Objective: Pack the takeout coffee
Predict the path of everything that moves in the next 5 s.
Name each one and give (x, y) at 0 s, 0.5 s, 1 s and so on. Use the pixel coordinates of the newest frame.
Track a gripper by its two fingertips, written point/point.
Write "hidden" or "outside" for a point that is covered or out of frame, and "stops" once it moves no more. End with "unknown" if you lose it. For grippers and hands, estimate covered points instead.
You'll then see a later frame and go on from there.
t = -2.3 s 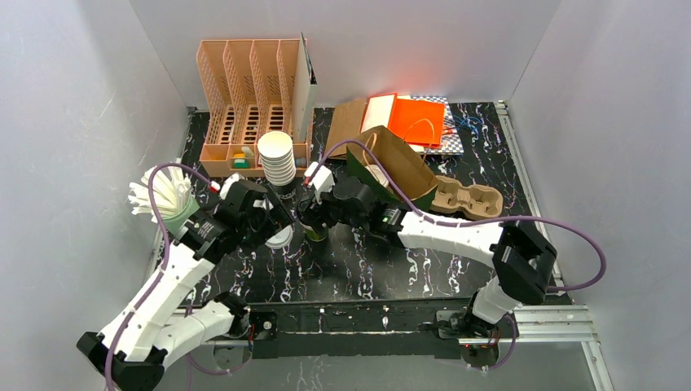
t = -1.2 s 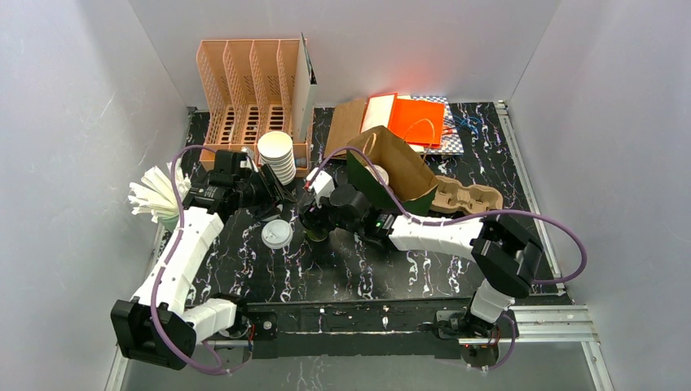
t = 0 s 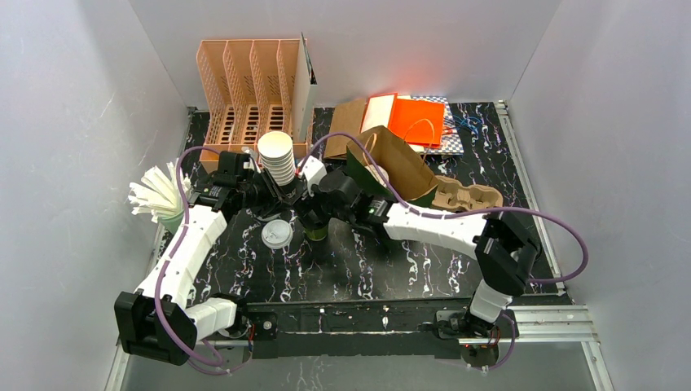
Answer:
robot's right gripper: (298, 213)/(320, 190) (306, 220)/(329, 198) (302, 217)/(324, 194) (299, 218)/(320, 196) (300, 221)/(320, 199) (303, 224)/(321, 203) stops

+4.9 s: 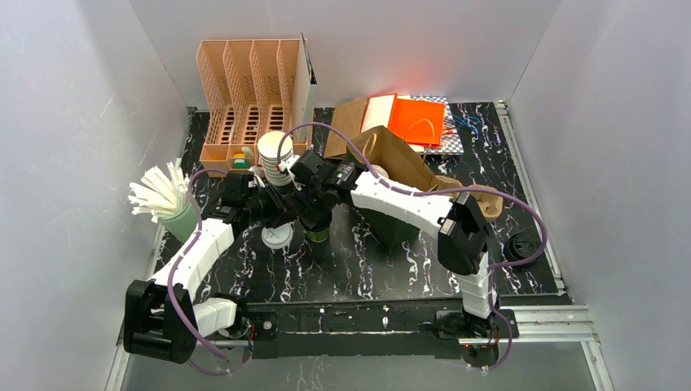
green coffee cup with black lid: (315, 224) (315, 224) (315, 224) (315, 224) (317, 224) (318, 225) (319, 225) (322, 228) (324, 232) (333, 239) (341, 246)
robot's left gripper: (296, 217)/(300, 214) (296, 218)/(300, 215) (296, 219)/(300, 216) (296, 221)/(299, 217) (293, 231)/(297, 226) (294, 231)/(298, 227) (297, 227)/(300, 222) (299, 223)/(303, 218) (301, 222)/(305, 217) (303, 215)/(307, 209) (307, 217)/(310, 211)
robot's right gripper: (306, 224)/(323, 206) (307, 224)/(324, 207) (308, 225)/(324, 208) (307, 224)/(324, 208) (309, 225)/(328, 210) (309, 226)/(327, 210) (310, 226)/(329, 211) (313, 229)/(332, 214) (321, 238)/(336, 219) (323, 244)/(339, 224) (340, 252)/(355, 232)

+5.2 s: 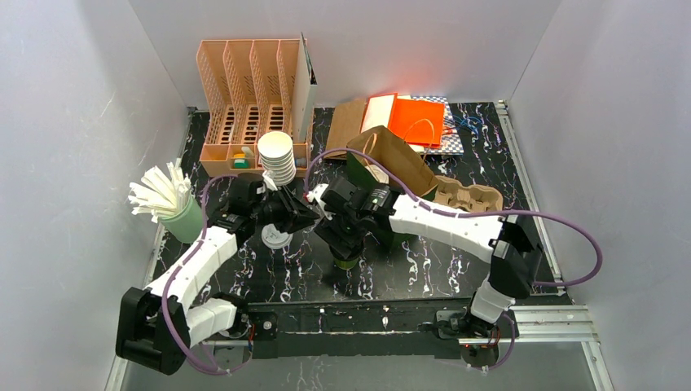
robot's left gripper: (315, 222)/(319, 216) (332, 231)/(337, 227) (332, 232)/(334, 230) (332, 233)/(334, 232) (332, 235)/(334, 233) (327, 234)/(332, 230) (321, 245)/(324, 243) stops

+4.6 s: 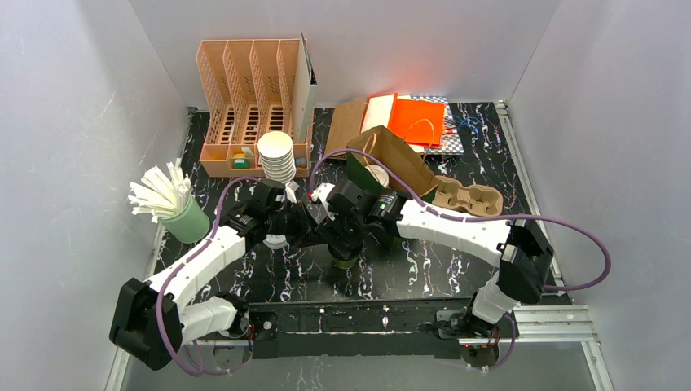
robot's left gripper: (328, 241)/(330, 239) (325, 246)/(328, 244) (327, 245)/(329, 244) (328, 246)/(329, 245) (326, 247)/(329, 245) (317, 235)/(326, 230) (315, 237)/(324, 233) (311, 235)/(325, 229) (317, 241)/(333, 233) (318, 242)/(333, 235) (321, 225)/(337, 218)
robot's right gripper: (337, 252)/(352, 233) (337, 252)/(352, 232) (337, 252)/(352, 232) (337, 252)/(352, 233) (337, 252)/(352, 233) (334, 252)/(352, 229) (331, 248)/(351, 225) (329, 249)/(349, 226) (326, 253)/(345, 230) (329, 244)/(350, 221) (348, 232)/(370, 226)

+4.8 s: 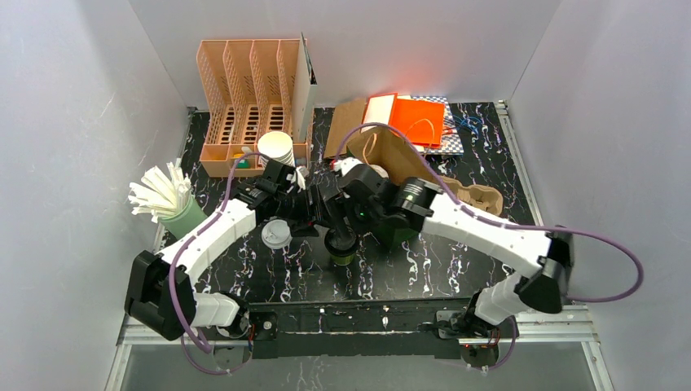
green paper bag: (391, 184) (392, 180) (382, 181) (380, 181) (379, 180) (380, 180) (380, 179) (378, 176) (376, 174) stops
coffee cup with white lid: (376, 178) (378, 177) (375, 178) hidden hidden (364, 176) (364, 176) (363, 174) (360, 172) stops
robot's left gripper: (319, 234)/(335, 227) (321, 214)/(348, 215) (332, 212)/(354, 235) (331, 222)/(349, 247) (333, 225)/(351, 250) stops
robot's right gripper: (338, 233)/(361, 220) (359, 241)/(379, 240) (365, 244)/(377, 248) (361, 241)/(369, 245) (354, 233)/(371, 239) (382, 242)/(395, 250) (371, 246)/(378, 252) (360, 242)/(365, 246) (358, 240)/(362, 244) (356, 240)/(360, 243) (354, 240)/(357, 242)

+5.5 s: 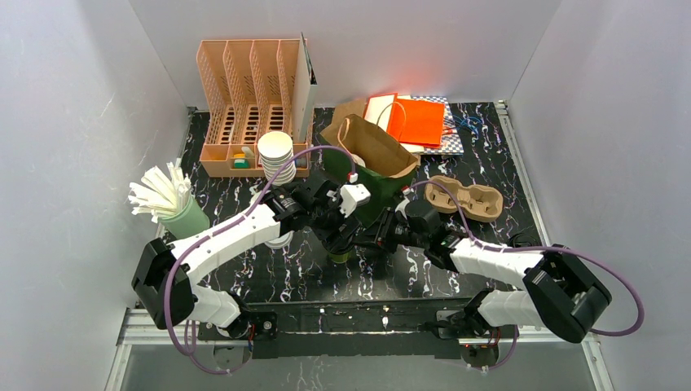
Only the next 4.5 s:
green coffee cup with black lid: (339, 244) (344, 246) (344, 247) (344, 248) (345, 248) (350, 248) (355, 248) stops
robot's left gripper: (333, 228)/(346, 247) (338, 230)/(350, 249) (339, 232)/(350, 251) (339, 233)/(349, 252) (337, 234)/(348, 253) (337, 235)/(348, 254) (338, 232)/(353, 255) (320, 223)/(344, 240) (303, 222)/(325, 220) (311, 225)/(325, 221)
robot's right gripper: (353, 239)/(356, 241) (365, 220)/(370, 224) (361, 231)/(365, 234) (359, 233)/(363, 236) (358, 234)/(360, 235) (360, 232)/(368, 237) (366, 220)/(387, 223) (367, 234)/(392, 226) (340, 237)/(371, 230) (338, 230)/(372, 236)

